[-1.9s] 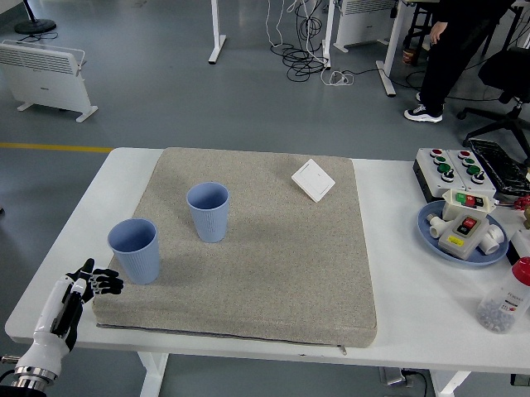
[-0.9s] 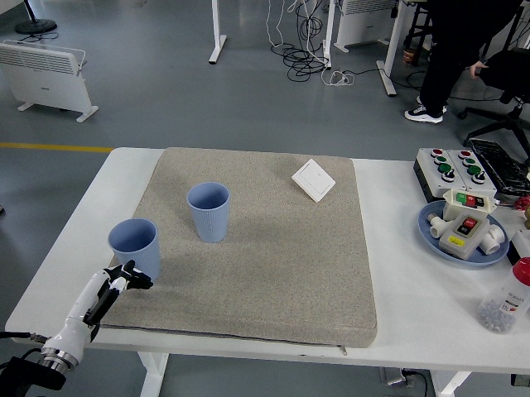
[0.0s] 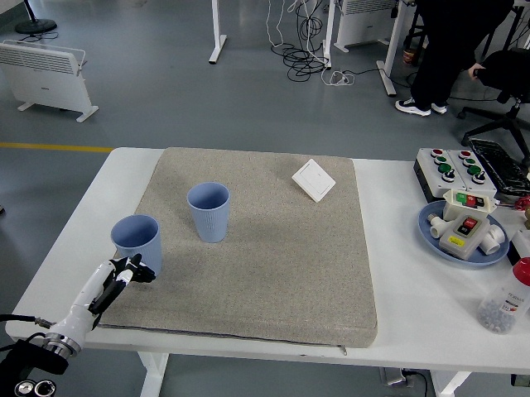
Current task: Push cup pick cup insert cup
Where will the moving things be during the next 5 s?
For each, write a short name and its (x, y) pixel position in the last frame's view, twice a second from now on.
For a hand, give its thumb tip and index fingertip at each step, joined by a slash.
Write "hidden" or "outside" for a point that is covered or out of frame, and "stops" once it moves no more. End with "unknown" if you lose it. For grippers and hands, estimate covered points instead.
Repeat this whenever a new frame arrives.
blue ribbed plastic cup: (138, 246) (140, 239) (142, 232) (144, 225) (146, 218) (149, 212) (152, 206) (153, 202) (155, 198) (156, 195) (156, 194)
white and black robot hand: (139, 256)/(147, 270) (142, 247)/(151, 260) (148, 240)/(155, 252) (152, 233)/(158, 246) (157, 226)/(162, 239) (162, 219)/(167, 233) (167, 214)/(171, 227) (171, 208)/(175, 222) (174, 201)/(178, 216) (174, 195)/(177, 210) (161, 185)/(166, 199)

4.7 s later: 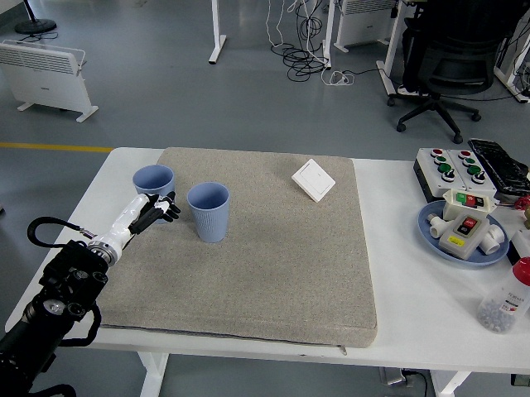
blue ribbed plastic cup: (210, 212) (210, 212) (210, 212) (210, 212) (210, 212) (210, 212) (208, 210) (210, 211) (206, 199) (171, 147) (148, 143)
white and black robot hand: (173, 193)/(176, 208) (153, 179)/(160, 194) (185, 113)/(186, 121) (250, 205)/(248, 147) (227, 234)/(240, 178) (210, 225)/(233, 184) (208, 223)/(229, 186) (210, 223)/(232, 187) (205, 211)/(229, 174) (172, 159)/(193, 119) (150, 154)/(168, 113)

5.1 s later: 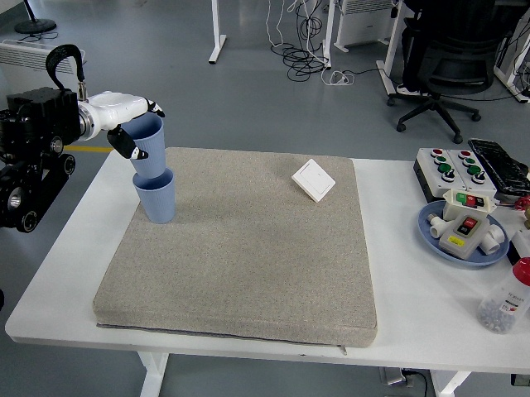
blue ribbed plastic cup: (144, 145) (139, 149) (144, 153) (147, 157) (154, 185) stops
white and black robot hand: (147, 156)/(163, 115) (142, 159)/(156, 119) (148, 163)/(161, 125) (151, 169)/(162, 130) (167, 175)/(167, 123) (168, 120)/(148, 67) (91, 101)/(101, 97) (50, 173)/(77, 171) (52, 201)/(78, 196) (55, 208)/(81, 202) (62, 211)/(87, 206)

